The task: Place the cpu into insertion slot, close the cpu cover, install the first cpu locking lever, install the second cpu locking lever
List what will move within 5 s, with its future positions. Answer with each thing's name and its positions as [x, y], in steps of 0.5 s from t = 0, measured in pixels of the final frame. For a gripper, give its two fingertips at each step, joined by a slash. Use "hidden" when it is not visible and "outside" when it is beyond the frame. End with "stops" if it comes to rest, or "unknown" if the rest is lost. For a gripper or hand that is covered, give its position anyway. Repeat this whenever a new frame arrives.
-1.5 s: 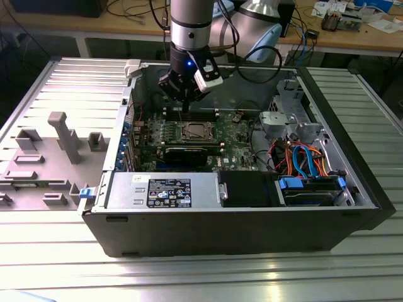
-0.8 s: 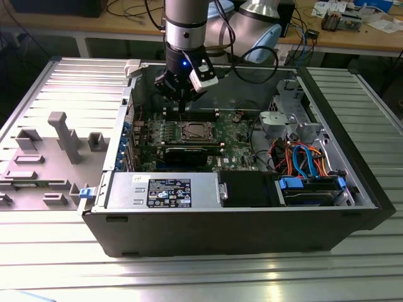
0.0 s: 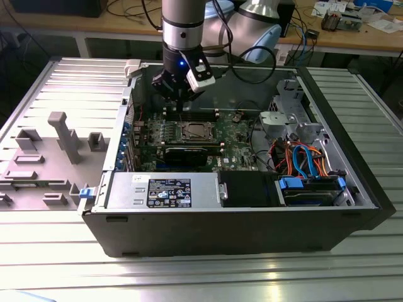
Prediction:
thin metal CPU locking lever: [180, 116] [180, 116] [180, 116] [180, 116] [180, 116] [180, 116] [180, 116] [181, 115] [185, 115] [192, 116] [193, 116]
gripper: [180, 112]/[180, 112] [178, 112]/[178, 112] [175, 112]/[175, 112] [173, 109]/[172, 109] [172, 108]/[172, 108] [172, 107]/[172, 107] [174, 107]/[173, 107] [179, 107]/[178, 107] [182, 107]/[182, 107] stops

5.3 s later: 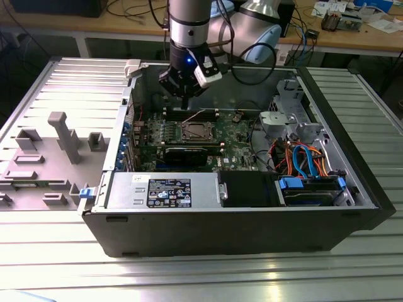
gripper: [185, 108]/[185, 108] [188, 108]/[188, 108] [190, 109]/[190, 109] [193, 111]/[192, 111] [196, 112]/[195, 112] [196, 113]/[195, 113] [193, 113]/[193, 113] [190, 113]/[190, 113] stops

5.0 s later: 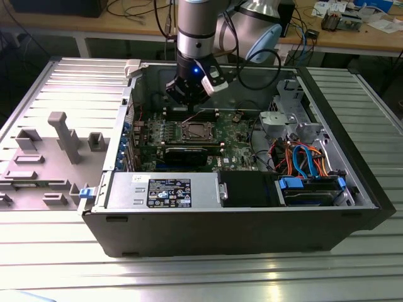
gripper: [190, 114]/[190, 114] [190, 114]/[190, 114] [190, 114]/[190, 114] [190, 114]/[189, 114] [190, 114]/[189, 114] [190, 115]/[190, 115] [192, 116]/[192, 116] [193, 116]/[193, 116] [195, 117]/[195, 117] stops

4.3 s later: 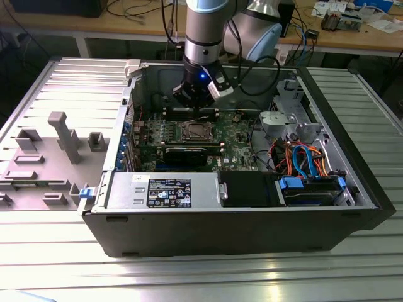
gripper: [196, 117]/[195, 117] [197, 117]/[197, 117] [199, 118]/[198, 118] [200, 119]/[200, 119] [202, 119]/[202, 119] [203, 120]/[203, 120] [203, 120]/[203, 120] [203, 120]/[203, 120] [204, 117]/[203, 117] [204, 120]/[204, 120] [204, 124]/[204, 124]

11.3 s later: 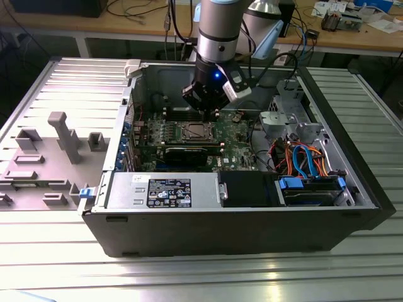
gripper: [206, 121]/[205, 121] [206, 121]/[205, 121] [206, 121]/[205, 121] [206, 122]/[205, 122] [206, 123]/[206, 123] [206, 123]/[206, 123] [206, 124]/[206, 124] [206, 124]/[206, 124] [206, 125]/[206, 125] [206, 132]/[206, 132] [203, 134]/[202, 134]

